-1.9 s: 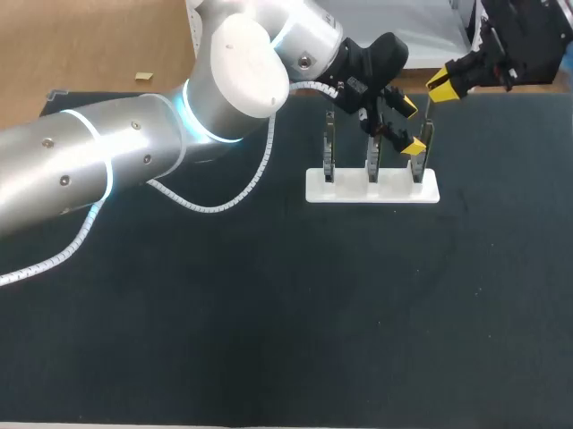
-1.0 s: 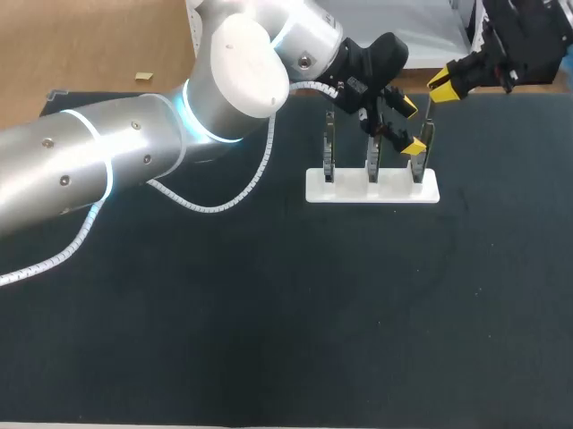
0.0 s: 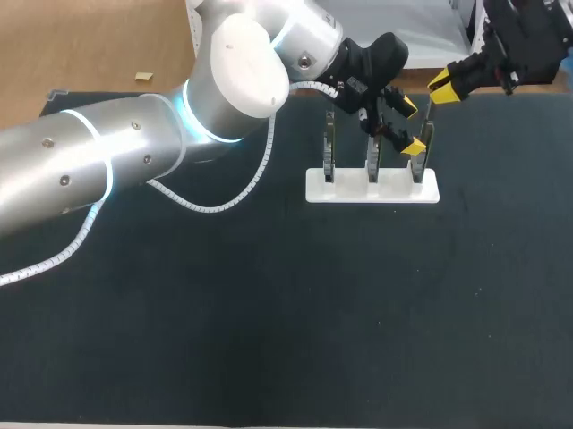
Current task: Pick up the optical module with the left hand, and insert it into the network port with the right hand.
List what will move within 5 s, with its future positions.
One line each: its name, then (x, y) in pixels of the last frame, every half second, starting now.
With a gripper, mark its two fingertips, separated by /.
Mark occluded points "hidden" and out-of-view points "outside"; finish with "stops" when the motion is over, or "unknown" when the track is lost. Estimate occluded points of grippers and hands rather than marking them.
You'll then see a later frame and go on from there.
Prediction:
robot's right gripper: (433, 97)/(432, 91) (433, 97)/(432, 92) (433, 97)/(432, 91) (432, 100)/(431, 94) (432, 104)/(430, 90) (449, 97)/(441, 63) (441, 84)/(436, 69) (435, 80)/(435, 79) (432, 82)/(432, 82) (432, 84)/(432, 84) (430, 89)/(430, 89)

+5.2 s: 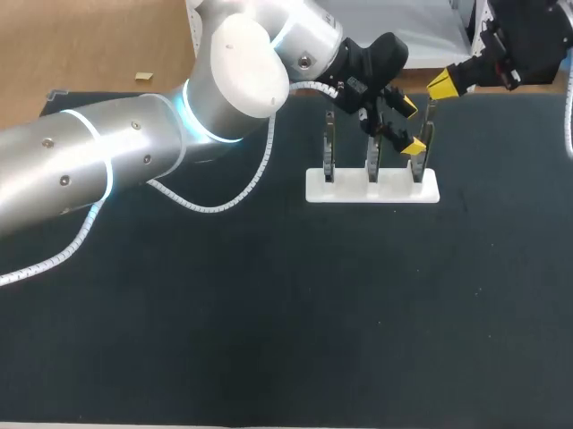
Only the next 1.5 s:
silver optical module: (430, 112) (428, 117) (427, 123) (426, 128)
robot's right gripper: (430, 93)/(430, 92) (428, 99)/(428, 99) (427, 107)/(427, 107) (428, 109)/(428, 109)

